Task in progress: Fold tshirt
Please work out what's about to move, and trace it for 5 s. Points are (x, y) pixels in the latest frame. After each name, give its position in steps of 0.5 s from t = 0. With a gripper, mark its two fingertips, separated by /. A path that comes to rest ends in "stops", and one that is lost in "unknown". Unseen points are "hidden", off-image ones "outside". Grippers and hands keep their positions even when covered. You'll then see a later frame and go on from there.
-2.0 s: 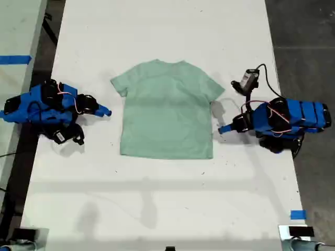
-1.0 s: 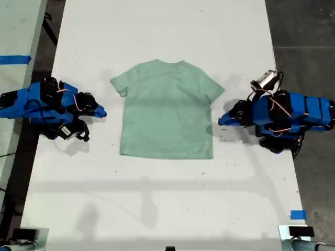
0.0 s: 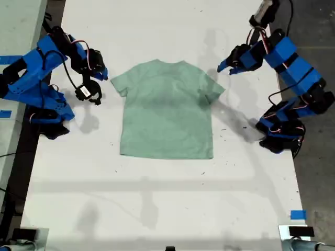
left gripper: (104, 80)/(107, 78) (106, 82)/(110, 81) (107, 83)/(111, 81) (106, 83)/(111, 82) (105, 83)/(110, 82) (106, 83)/(111, 82) (107, 84)/(111, 82) (111, 81)/(120, 80) (116, 79)/(131, 77) (121, 76)/(139, 74) (127, 74)/(140, 73)
right gripper: (230, 74)/(218, 71) (232, 86)/(214, 83) (226, 90)/(208, 88) (218, 88)/(216, 87) (217, 84)/(215, 83) (188, 84)/(184, 83) (188, 86)/(170, 84) (197, 88)/(177, 84) (209, 89)/(188, 84) (218, 90)/(198, 85) (219, 92)/(199, 86)

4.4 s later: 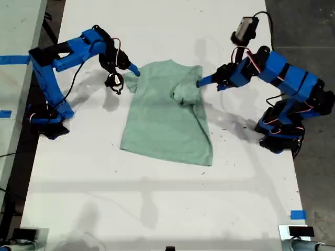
mint green t-shirt: (166, 115) (163, 112) (160, 110) (158, 108) (158, 108) (159, 108) (159, 108) (159, 108) (158, 108) stops
left gripper: (120, 76)/(139, 75) (126, 74)/(140, 73) (131, 73)/(140, 71) (137, 71)/(140, 70) (124, 84)/(131, 84) (112, 98)/(121, 99) (104, 107)/(117, 110) (105, 111)/(121, 113) stops
right gripper: (218, 90)/(197, 85) (219, 91)/(199, 86) (219, 93)/(200, 88) (220, 94)/(202, 89) (220, 100)/(207, 96) (220, 105)/(212, 103) (217, 113)/(210, 113) (209, 125)/(196, 127) (200, 130)/(188, 132) (188, 131)/(182, 131) (176, 133)/(174, 132)

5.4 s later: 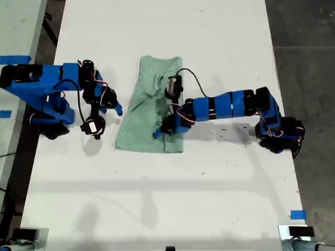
left gripper: (105, 112)/(120, 115) (106, 114)/(121, 116) (112, 118)/(128, 121) (118, 124)/(126, 125) (124, 126)/(127, 126) (132, 126)/(134, 126) (140, 126)/(142, 126) (137, 125)/(145, 128) (128, 123)/(141, 127) (118, 122)/(135, 124) (108, 120)/(128, 121)
right gripper: (170, 134)/(154, 137) (187, 127)/(167, 129) (194, 125)/(172, 126) (194, 126)/(173, 127) (194, 127)/(173, 128) (194, 127)/(173, 128) (194, 128)/(173, 129) (194, 128)/(173, 129) (197, 127)/(176, 128) (200, 127)/(180, 128) (203, 127)/(183, 127)

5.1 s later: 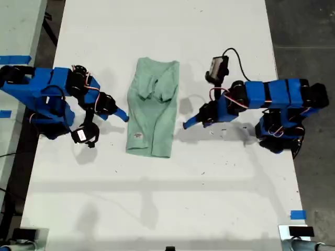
mint green t-shirt: (152, 107) (152, 107) (152, 107) (152, 107) (154, 121) (157, 133) (157, 116) (158, 105) (153, 100) stops
left gripper: (106, 119)/(127, 120) (119, 127)/(133, 128) (131, 135)/(138, 136) (139, 140)/(141, 141) (143, 153)/(145, 153) (142, 164)/(144, 164) (140, 119)/(142, 118) (140, 104)/(142, 104) (134, 90)/(144, 91) (112, 90)/(121, 90) (99, 100)/(104, 98)
right gripper: (204, 127)/(184, 127) (189, 136)/(176, 136) (174, 146)/(168, 145) (166, 151)/(164, 150) (176, 162)/(174, 160) (181, 170)/(179, 168) (179, 120)/(177, 119) (176, 105)/(173, 104) (174, 103)/(171, 102) (199, 106)/(189, 105) (221, 118)/(209, 117)

